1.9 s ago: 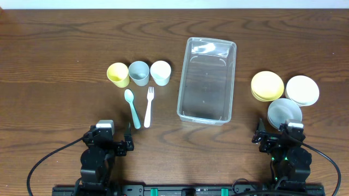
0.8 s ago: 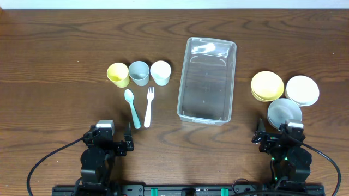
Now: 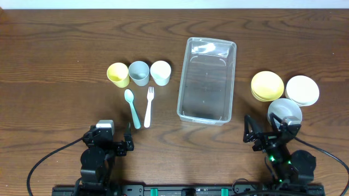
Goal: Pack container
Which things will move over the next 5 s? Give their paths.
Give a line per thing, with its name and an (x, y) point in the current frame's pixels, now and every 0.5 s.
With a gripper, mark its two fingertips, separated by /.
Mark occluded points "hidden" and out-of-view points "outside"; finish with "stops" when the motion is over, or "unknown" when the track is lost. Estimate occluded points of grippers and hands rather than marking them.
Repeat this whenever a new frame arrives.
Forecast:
grey bowl: (285, 114) (285, 114) (285, 114) (283, 115) (274, 112) (247, 73) (215, 52) (210, 61) (208, 64) stops
robot's right gripper: (247, 116)/(269, 115) (271, 86)/(302, 93) (284, 85)/(311, 99) (288, 113)/(305, 128) (291, 132)/(291, 132) (258, 77)/(258, 77) (227, 60)/(227, 60) (214, 63)/(227, 67) (288, 45)/(309, 56) (303, 95)/(316, 110) (300, 101)/(311, 114)

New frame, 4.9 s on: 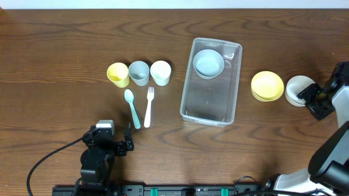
white bowl: (302, 91) (297, 97) (257, 81) (216, 64) (208, 64) (208, 67) stops
yellow bowl: (267, 86) (263, 85) (263, 85) (263, 85) (263, 85) (263, 85) (264, 86) (250, 58) (224, 53) (208, 66) (208, 66)
robot's right gripper: (300, 99)/(311, 112) (305, 111)/(305, 111) (300, 53)/(300, 53) (222, 62)/(222, 62) (222, 59)/(237, 63) (280, 79)/(297, 91) (275, 98)/(278, 100) (282, 57)/(282, 57) (225, 57)/(225, 57) (214, 64)/(226, 68) (299, 51)/(320, 70)

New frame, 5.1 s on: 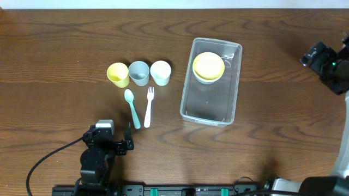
clear plastic container: (211, 82) (211, 82) (211, 82) (211, 82) (211, 82) (211, 82) (210, 82) (208, 82) (205, 83) stops
yellow cup: (118, 75) (118, 75) (118, 75) (118, 71) (118, 63) (118, 55) (150, 69) (189, 88) (197, 90) stops
robot's left gripper: (100, 123)/(128, 123) (105, 129)/(132, 130) (87, 83)/(118, 79) (90, 82)/(116, 76) (108, 80)/(111, 79) (99, 56)/(100, 56) (186, 69)/(186, 70) (189, 88)/(190, 88) (183, 84)/(194, 89) (123, 59)/(143, 62) (128, 81)/(130, 81)

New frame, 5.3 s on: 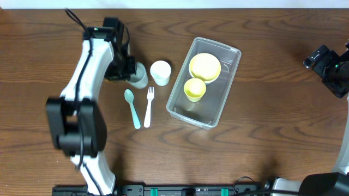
grey cup: (137, 75) (174, 74) (196, 88) (196, 88) stops
white cup: (161, 73) (161, 73) (161, 73) hidden (160, 75) (162, 81) (176, 84) (191, 87) stops
robot's left gripper: (128, 78)/(129, 78) (183, 72)/(184, 73) (183, 82)/(192, 87) (154, 48)/(176, 56) (141, 75)/(155, 76) (148, 79)/(148, 79) (181, 70)/(182, 71) (180, 89)/(186, 92) (162, 84)/(173, 88) (124, 99)/(136, 98) (128, 113)/(141, 111)

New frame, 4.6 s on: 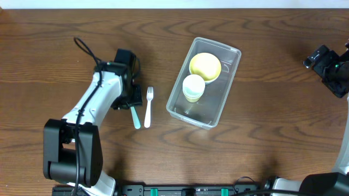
mint plastic spoon: (133, 108) (133, 108) (136, 101) (143, 94) (168, 97) (193, 100) (202, 101) stops
white plastic fork: (149, 107) (149, 107) (149, 107) (149, 107) hidden hidden hidden hidden (149, 107) (148, 109) (167, 109)
robot's left gripper: (125, 105)/(137, 103) (128, 113)/(141, 111) (134, 115)/(135, 115) (145, 89)/(147, 90) (206, 98)/(207, 100) (195, 93)/(207, 119) (135, 77)/(162, 87) (139, 101)/(157, 104) (141, 104)/(157, 106) (151, 105)/(152, 106) (147, 75)/(148, 76)

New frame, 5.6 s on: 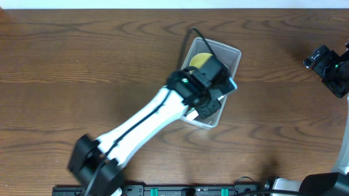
robot's left gripper: (211, 103)/(211, 103) (207, 101)/(210, 109) (199, 80)/(218, 105) (153, 94)/(177, 124) (106, 107)/(140, 135) (83, 107)/(120, 116) (96, 126)/(127, 132) (105, 132)/(133, 139) stops

